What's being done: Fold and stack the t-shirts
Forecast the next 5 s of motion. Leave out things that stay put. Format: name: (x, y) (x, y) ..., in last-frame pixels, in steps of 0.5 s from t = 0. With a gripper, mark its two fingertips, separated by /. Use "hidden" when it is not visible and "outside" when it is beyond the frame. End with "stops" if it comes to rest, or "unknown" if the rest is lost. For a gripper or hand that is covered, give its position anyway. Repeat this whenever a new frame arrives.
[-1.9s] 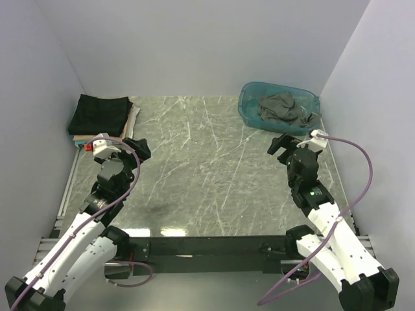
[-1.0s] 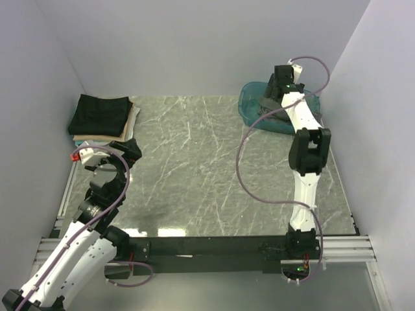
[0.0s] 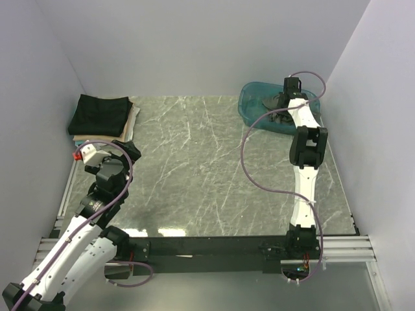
dark grey t-shirt: (288, 110) (280, 96) (227, 71) (215, 146) (213, 163) (213, 163) (213, 163) (213, 163) (211, 164) (211, 165) (209, 149)
robot's left gripper: (113, 157)/(130, 141) (115, 155)/(132, 140) (119, 156)/(135, 142) (130, 163)/(146, 149) (168, 171)/(183, 163) (186, 163)/(195, 160) (195, 163)/(199, 162) (192, 159)/(192, 159) (187, 161)/(187, 161) (184, 161)/(184, 161) (156, 139)/(156, 139)
robot's right gripper: (279, 114)/(280, 115) (280, 84)/(280, 84) (238, 65)/(239, 65) (233, 146)/(251, 146) (240, 158)/(258, 160) (242, 161)/(259, 164) (245, 163)/(262, 166) (239, 168)/(253, 170) (230, 159)/(240, 161) (234, 156)/(234, 156) (256, 118)/(256, 118)

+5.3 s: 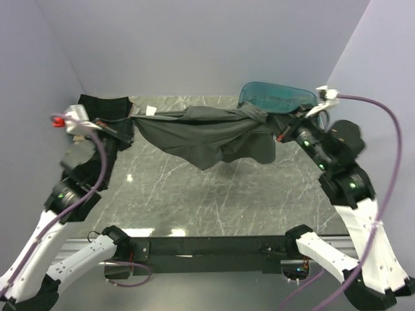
dark grey t-shirt: (207, 134) (220, 163) (214, 181) (213, 185) (213, 185) (213, 185) (213, 185) (210, 184) (208, 184) (208, 181) (193, 142)
robot's left gripper: (132, 117)/(132, 117) (116, 117)/(116, 117) (131, 153)/(148, 139) (143, 162)/(161, 149) (165, 206)/(184, 199) (173, 205)/(185, 200) (173, 196)/(173, 196) (154, 196)/(154, 196) (150, 197)/(150, 197) (142, 171)/(142, 171) (116, 126)/(116, 126)
robot's right gripper: (267, 112)/(267, 112) (282, 125)/(282, 125) (233, 142)/(247, 145) (240, 154)/(257, 157) (246, 182)/(263, 187) (248, 181)/(265, 186) (235, 162)/(253, 161) (221, 152)/(234, 140) (222, 152)/(228, 144) (228, 129)/(228, 129) (265, 80)/(265, 80)

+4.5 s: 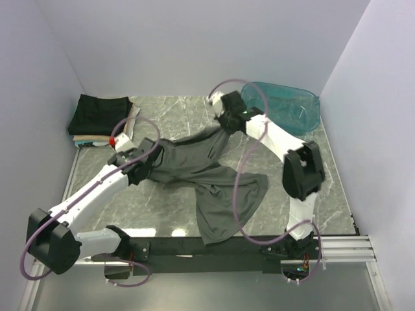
dark grey t-shirt: (208, 180) (192, 140) (204, 130) (212, 162) (204, 180) (198, 178) (198, 178) (203, 176) (209, 175) stops
robot's left gripper: (142, 171)/(142, 171) (116, 126)/(116, 126) (58, 100)/(58, 100) (60, 95)/(60, 95) (122, 160)/(135, 149) (133, 156)/(151, 143) (145, 145)/(163, 135) (143, 158)/(160, 149) (152, 186)/(171, 177) (150, 207)/(172, 200) (163, 155)/(184, 147)
robot's right gripper: (228, 129)/(228, 129) (265, 80)/(265, 80) (327, 72)/(327, 72) (343, 87)/(343, 87) (245, 123)/(257, 120) (236, 135)/(255, 133) (226, 187)/(243, 187) (227, 179)/(244, 182) (236, 160)/(254, 163) (246, 150)/(264, 152) (252, 168)/(270, 173)

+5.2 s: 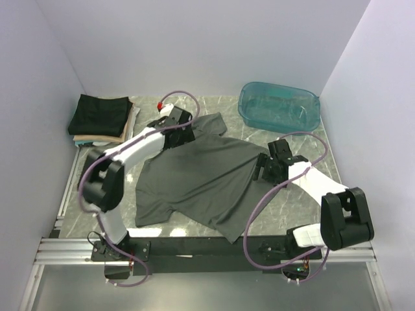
dark grey t-shirt: (209, 177) (204, 174) (200, 181) (200, 183) (200, 183) (199, 181) (198, 171) (196, 167) stops
robot's left gripper: (168, 146)/(188, 139) (157, 152)/(175, 145) (141, 177)/(159, 167) (143, 171)/(162, 159) (159, 150)/(177, 141) (155, 144)/(173, 136) (152, 128)/(169, 120) (155, 122)/(172, 115) (152, 147)/(171, 137) (148, 225)/(169, 214) (147, 240)/(165, 229)
robot's right gripper: (254, 179)/(273, 185) (255, 171)/(274, 174) (251, 152)/(269, 152) (244, 146)/(264, 145) (237, 142)/(256, 144) (238, 150)/(255, 152) (239, 141)/(256, 142) (240, 135)/(258, 136) (238, 150)/(258, 151) (262, 155)/(283, 163) (269, 155)/(289, 166)

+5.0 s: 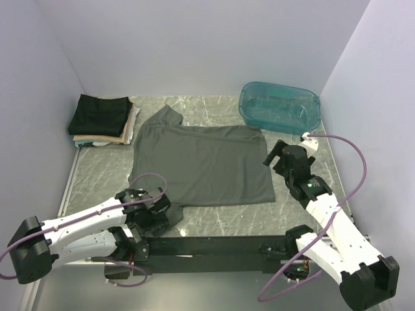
robot's left gripper: (147, 240)/(165, 229) (153, 237)/(160, 233) (157, 233)/(157, 233) (158, 231)/(158, 231) (158, 231)/(158, 231) (157, 231)/(157, 231) (157, 234)/(157, 234) (161, 212)/(161, 212) (159, 188)/(159, 188) (157, 171)/(157, 171) (154, 160)/(156, 159)
robot's right gripper: (269, 155)/(289, 166) (268, 162)/(287, 174) (260, 178)/(278, 189) (262, 197)/(276, 207) (268, 197)/(276, 201) (270, 200)/(270, 200) (275, 206)/(275, 206) (273, 205)/(273, 205) (270, 188)/(270, 188) (268, 172)/(268, 172) (264, 163)/(270, 165)

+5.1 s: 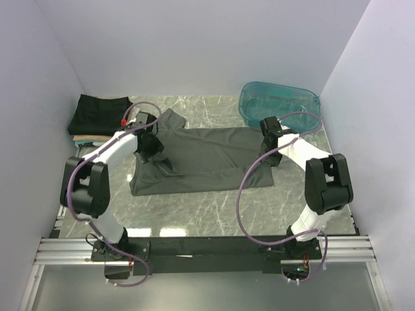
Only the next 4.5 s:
dark grey t-shirt: (198, 159) (198, 159) (198, 159) (198, 158) (198, 157) (198, 157) (198, 157) (198, 157) (198, 160) (198, 169)
robot's left gripper: (149, 160)/(160, 152) (149, 159)/(165, 146) (161, 175)/(177, 163) (166, 171)/(182, 159) (168, 159)/(184, 147) (174, 152)/(190, 141) (174, 142)/(191, 132) (154, 165)/(170, 152) (147, 181)/(162, 166) (141, 197)/(155, 180)
robot's right gripper: (262, 161)/(271, 165) (249, 156)/(267, 162) (239, 166)/(256, 170) (240, 167)/(258, 171) (242, 167)/(260, 171) (244, 167)/(262, 171) (245, 167)/(263, 171) (246, 163)/(264, 167) (246, 172)/(264, 178) (251, 186)/(268, 195)

